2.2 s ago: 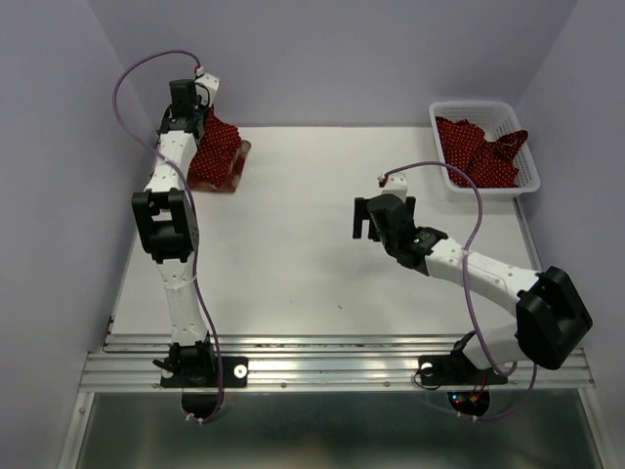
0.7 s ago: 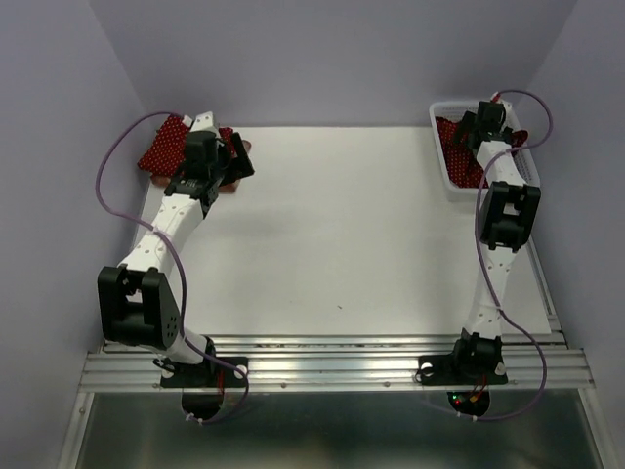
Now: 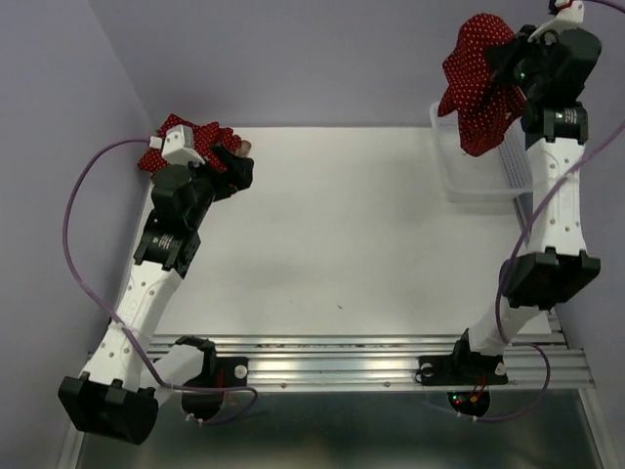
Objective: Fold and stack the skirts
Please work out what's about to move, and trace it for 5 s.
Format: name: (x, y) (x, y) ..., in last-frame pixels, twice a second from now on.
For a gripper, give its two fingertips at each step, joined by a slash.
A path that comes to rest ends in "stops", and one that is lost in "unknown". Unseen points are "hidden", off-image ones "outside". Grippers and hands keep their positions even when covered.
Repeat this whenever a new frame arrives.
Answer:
red polka-dot skirt: (484, 84) (437, 121) (395, 176) (353, 232) (353, 220) (353, 208) (351, 196) (336, 168) (330, 151) (334, 195) (336, 210)
robot's left gripper: (221, 168)/(251, 158) (220, 209)/(248, 195) (233, 251)/(260, 235) (320, 222)/(348, 219) (342, 230)/(347, 230) (331, 191)/(331, 191) (253, 155)/(253, 155) (253, 108)/(253, 108) (257, 173)/(258, 172) (234, 232)/(259, 217) (247, 251)/(273, 239)
robot's right gripper: (486, 51)/(486, 51) (428, 142)/(459, 146) (417, 193)/(445, 204) (408, 261)/(434, 275) (399, 260)/(415, 269) (420, 214)/(420, 214) (457, 145)/(457, 145) (408, 106)/(408, 106) (409, 169)/(411, 169) (401, 230)/(427, 232) (395, 248)/(420, 258)

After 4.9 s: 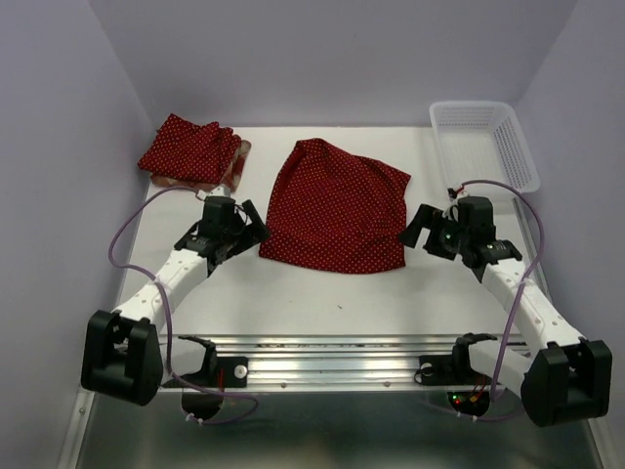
red polka-dot skirt: (336, 210) (336, 210) (337, 211) (342, 214) (334, 187) (320, 131) (324, 179) (326, 223) stops
robot's left gripper: (242, 245)/(269, 232) (256, 251)/(274, 243) (269, 249)/(269, 249) (261, 216)/(261, 216) (233, 122)/(233, 122) (220, 46)/(220, 46) (241, 226)/(242, 225) (213, 240)/(236, 220) (225, 273)/(246, 250) (240, 280)/(253, 267) (239, 267)/(239, 267)
robot's right gripper: (396, 238)/(422, 246) (391, 260)/(414, 272) (396, 260)/(400, 262) (421, 215)/(421, 215) (454, 140)/(454, 140) (427, 77)/(427, 77) (394, 237)/(404, 240) (388, 236)/(411, 236) (355, 283)/(381, 265) (359, 293)/(381, 268) (355, 297)/(376, 270)

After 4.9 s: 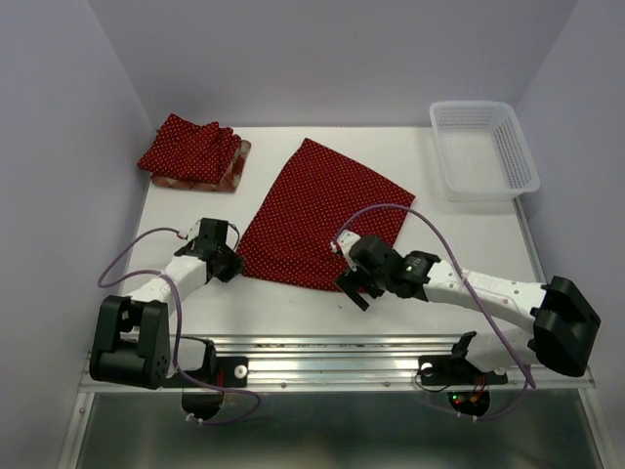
red polka-dot skirt: (325, 221) (321, 218) (321, 218) (315, 231) (308, 241) (299, 240) (307, 235) (313, 233) (319, 232) stops
robot's left gripper: (240, 269)/(240, 269) (233, 258)/(233, 258) (232, 258)/(232, 258) (228, 260)/(228, 260) (209, 255)/(209, 255) (220, 211)/(220, 211) (241, 175)/(241, 175) (268, 167)/(268, 167) (291, 168)/(291, 168) (282, 167)/(308, 157) (257, 188)/(286, 184)
robot's right gripper: (356, 295)/(377, 269) (352, 306)/(369, 278) (354, 298)/(369, 274) (355, 297)/(355, 297) (343, 317)/(343, 317) (356, 289)/(356, 289) (371, 257)/(371, 257) (376, 253)/(376, 253) (384, 254)/(387, 254) (378, 234)/(411, 234) (365, 261)/(393, 262)

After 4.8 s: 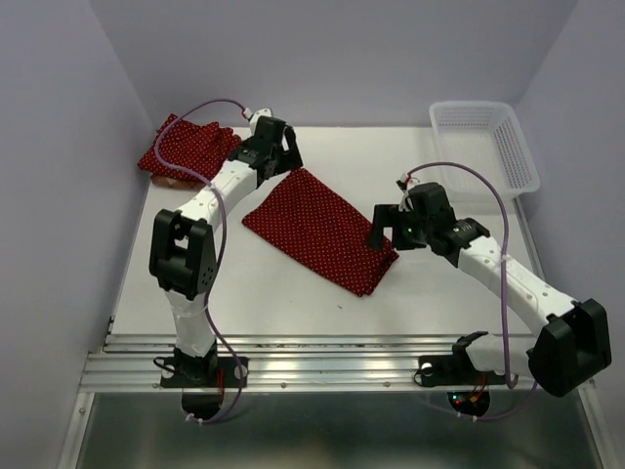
red polka-dot skirt: (320, 231) (319, 231) (317, 231) (313, 221) (319, 221) (319, 221) (315, 220) (327, 222) stops
robot's left gripper: (265, 171)/(294, 163) (254, 198)/(281, 198) (260, 203)/(287, 203) (254, 215)/(281, 212) (245, 238)/(272, 229) (238, 236)/(265, 225) (237, 234)/(263, 223) (250, 231)/(273, 221) (280, 232)/(293, 227) (287, 233)/(294, 230) (289, 233)/(295, 230)
robot's right gripper: (364, 243)/(393, 241) (367, 267)/(395, 273) (360, 259)/(385, 270) (355, 228)/(381, 236) (368, 215)/(395, 218) (364, 220)/(390, 222) (371, 226)/(373, 226) (392, 227)/(392, 227) (401, 205)/(401, 205) (366, 197)/(366, 196) (336, 211)/(337, 210)

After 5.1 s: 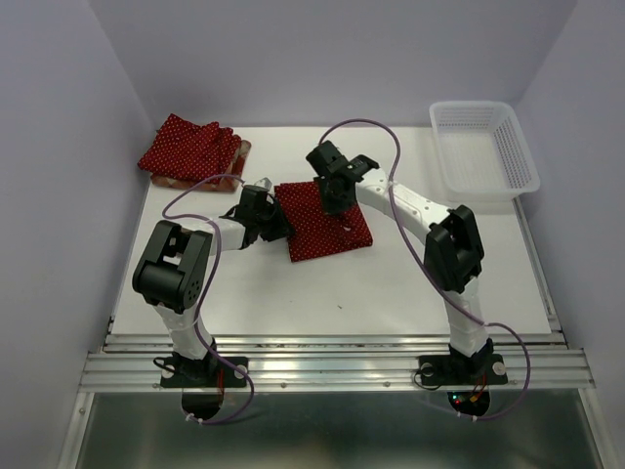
red polka-dot skirt: (323, 221) (318, 222) (318, 222) (318, 222) (318, 222) (318, 222) (317, 221) (316, 220) (315, 219) (315, 233) (313, 263)
robot's left gripper: (289, 233)/(295, 230) (290, 233)/(296, 230) (290, 233)/(298, 230) (262, 236)/(288, 224) (234, 238)/(262, 222) (222, 252)/(250, 235) (225, 256)/(253, 239) (229, 253)/(256, 237) (214, 240)/(240, 220) (221, 240)/(247, 221) (234, 254)/(259, 235)
robot's right gripper: (332, 212)/(333, 212) (314, 209)/(314, 209) (302, 217)/(315, 216) (286, 195)/(316, 190) (301, 204)/(327, 195) (282, 214)/(304, 203) (268, 213)/(291, 205) (274, 188)/(298, 177) (296, 184)/(317, 176) (305, 202)/(327, 199) (326, 253)/(349, 258)

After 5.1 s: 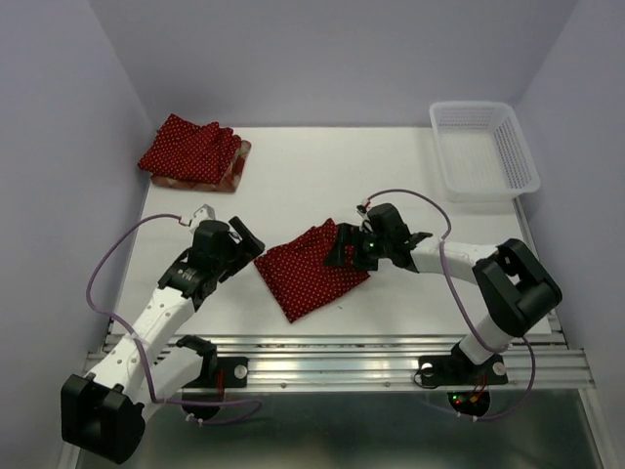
red polka-dot skirt: (312, 270) (313, 274) (315, 275) (312, 266) (288, 225) (265, 200) (245, 173) (226, 149) (212, 145) (204, 146) (201, 149)
robot's left gripper: (238, 262)/(262, 244) (254, 297)/(277, 279) (268, 289)/(287, 278) (277, 279)/(277, 279) (268, 210)/(268, 210) (241, 175)/(241, 175) (213, 135)/(213, 135) (210, 115)/(210, 115) (194, 116)/(194, 116) (179, 120)/(179, 120) (172, 134)/(172, 134)
robot's right gripper: (323, 263)/(346, 267) (332, 259)/(356, 262) (336, 258)/(360, 260) (343, 255)/(369, 256) (362, 242)/(393, 242) (368, 237)/(400, 237) (371, 236)/(403, 236) (372, 236)/(404, 236) (371, 236)/(403, 235) (366, 232)/(398, 231) (363, 235)/(395, 233)

